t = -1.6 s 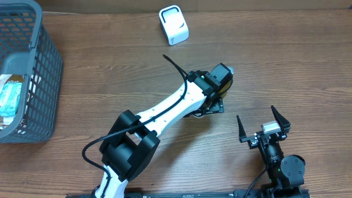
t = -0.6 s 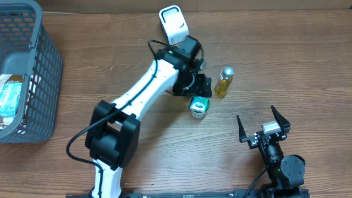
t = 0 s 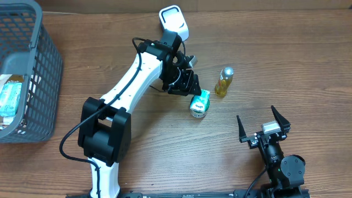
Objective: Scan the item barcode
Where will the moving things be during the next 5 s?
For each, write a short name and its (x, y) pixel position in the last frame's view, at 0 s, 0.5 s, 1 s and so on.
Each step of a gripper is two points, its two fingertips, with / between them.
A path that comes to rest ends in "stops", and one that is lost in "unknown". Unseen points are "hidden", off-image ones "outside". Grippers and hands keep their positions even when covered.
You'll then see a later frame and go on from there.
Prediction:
small teal tissue pack: (200, 101) (201, 100) (201, 101) (195, 100) (178, 95) (167, 95) (184, 105) (181, 106) (174, 105) (171, 103) (168, 102)
robot's left gripper: (189, 95)/(200, 95) (194, 99)/(199, 99) (194, 99)/(198, 100) (194, 97)/(194, 97) (175, 93)/(175, 93) (164, 91)/(164, 91) (183, 101)/(183, 101) (179, 103)/(179, 103) (172, 102)/(172, 102) (166, 100)/(170, 100) (154, 99)/(166, 97)

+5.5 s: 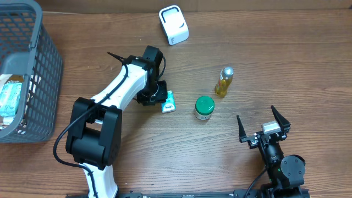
small teal tissue pack: (168, 102) (168, 102) (168, 102) (170, 94) (170, 87) (168, 82) (168, 79) (169, 79) (171, 83) (166, 87) (169, 91)
robot's left gripper: (155, 104)/(163, 102) (160, 104)/(167, 102) (164, 104)/(165, 104) (160, 92)/(160, 92) (170, 87)/(170, 87) (166, 83)/(166, 83) (168, 80)/(168, 80) (169, 80)/(169, 80) (171, 85)/(171, 85) (165, 86)/(165, 86) (167, 91)/(167, 91)

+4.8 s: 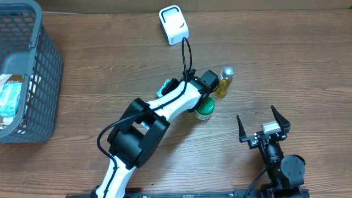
small teal tissue pack: (164, 89) (176, 95) (176, 95) (176, 94) (179, 94) (180, 94) hidden hidden hidden (184, 100) (184, 100)
jar with green lid: (204, 108) (211, 112) stops
robot's left gripper: (164, 90)/(164, 90) (175, 95)/(175, 95) (174, 94)/(176, 96) (173, 94)/(176, 97) (179, 95)/(181, 97) (179, 96)/(182, 98) (182, 99)/(186, 101) (178, 84)/(195, 93) (170, 88)/(193, 97) (174, 93)/(195, 101) (178, 100)/(187, 103)

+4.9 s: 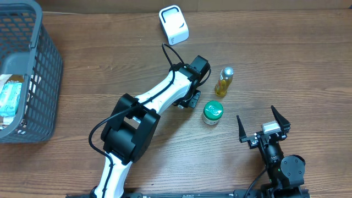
small teal tissue pack: (184, 100) (186, 102) (189, 103) stops
robot's left gripper: (181, 101)/(184, 102) (184, 99)/(188, 101) (187, 106)/(193, 107) (183, 105)/(196, 108) (188, 71)/(203, 74) (141, 29)/(165, 31) (57, 23)/(86, 17) outside/(2, 30) outside outside/(6, 72) (2, 104)/(31, 93)

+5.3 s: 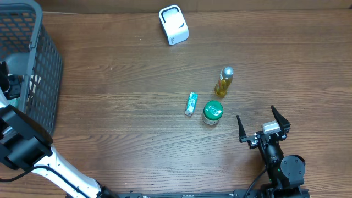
brown and white snack bag: (14, 103) (14, 103) (14, 103) (14, 103) (10, 97) (12, 73) (27, 35) (85, 37) (125, 51) (148, 77) (162, 102)
flat teal wipes packet: (9, 99) (9, 99) (10, 98) (10, 97) (7, 91) (5, 68) (14, 31) (73, 30) (117, 42) (144, 69) (163, 99)
robot's left gripper: outside/(28, 96) outside/(25, 95) (1, 104)/(30, 101) (4, 108)/(32, 104) (15, 104)/(19, 103) outside (2, 22)/(9, 18) (88, 35)/(95, 34) (130, 53)/(136, 51) (148, 80)/(154, 78) (158, 104)/(163, 102)

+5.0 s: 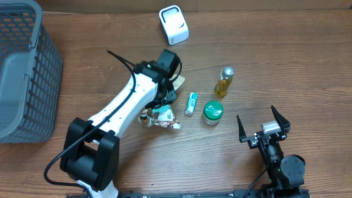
brown and white snack bag: (162, 102) (160, 107) (161, 108) (162, 109) stops
flat teal wipes packet: (163, 99) (160, 104) (161, 105) (162, 106) (163, 107) (165, 108) (165, 108) (163, 109) stops
robot's left gripper: (158, 103)/(163, 101) (156, 109)/(161, 108) (159, 110)/(164, 109) (159, 110)/(164, 108) (157, 111)/(166, 108) (155, 111)/(167, 107) (155, 111)/(168, 107) (155, 111)/(167, 108) (154, 111)/(167, 107) (154, 112)/(171, 108) (152, 112)/(173, 107)

